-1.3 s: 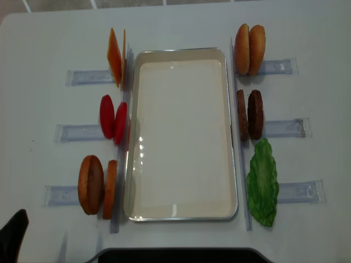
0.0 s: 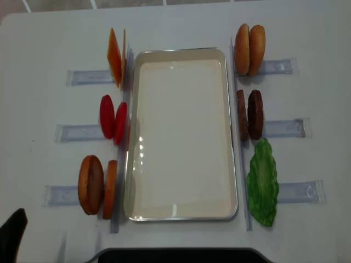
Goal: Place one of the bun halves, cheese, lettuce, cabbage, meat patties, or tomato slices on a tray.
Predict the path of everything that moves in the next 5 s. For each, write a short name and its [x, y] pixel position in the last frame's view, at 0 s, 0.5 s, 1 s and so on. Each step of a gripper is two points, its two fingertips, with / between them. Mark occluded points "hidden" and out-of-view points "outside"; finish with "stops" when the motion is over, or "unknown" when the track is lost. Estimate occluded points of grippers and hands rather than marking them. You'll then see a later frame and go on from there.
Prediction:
flat bun half with pale cut face: [110, 190] [110, 190] [110, 190] [110, 190] [108, 186] [111, 170] [143, 122] [176, 112] [185, 118] [184, 124] [181, 129]
black two-finger gripper: [22, 209]/[0, 214] [53, 195]/[28, 200] [84, 182]/[56, 187] [114, 168]/[84, 173] [115, 175]/[94, 176] [118, 168]/[104, 166] [147, 119]/[135, 119] [177, 110]/[169, 113] [186, 117]/[178, 119] [186, 122]/[178, 124] [183, 130]/[170, 132]

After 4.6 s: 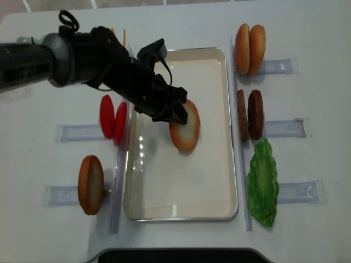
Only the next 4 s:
flat bun half with pale cut face: [184, 124] [180, 130] [178, 133] stops
black two-finger gripper: [185, 123]/[178, 125] [181, 130]/[167, 132] [147, 101]/[127, 100] [87, 78]/[64, 78] [15, 101]/[2, 102] outside [4, 208]/[0, 215] [9, 210]/[0, 215] [11, 210]/[0, 216]

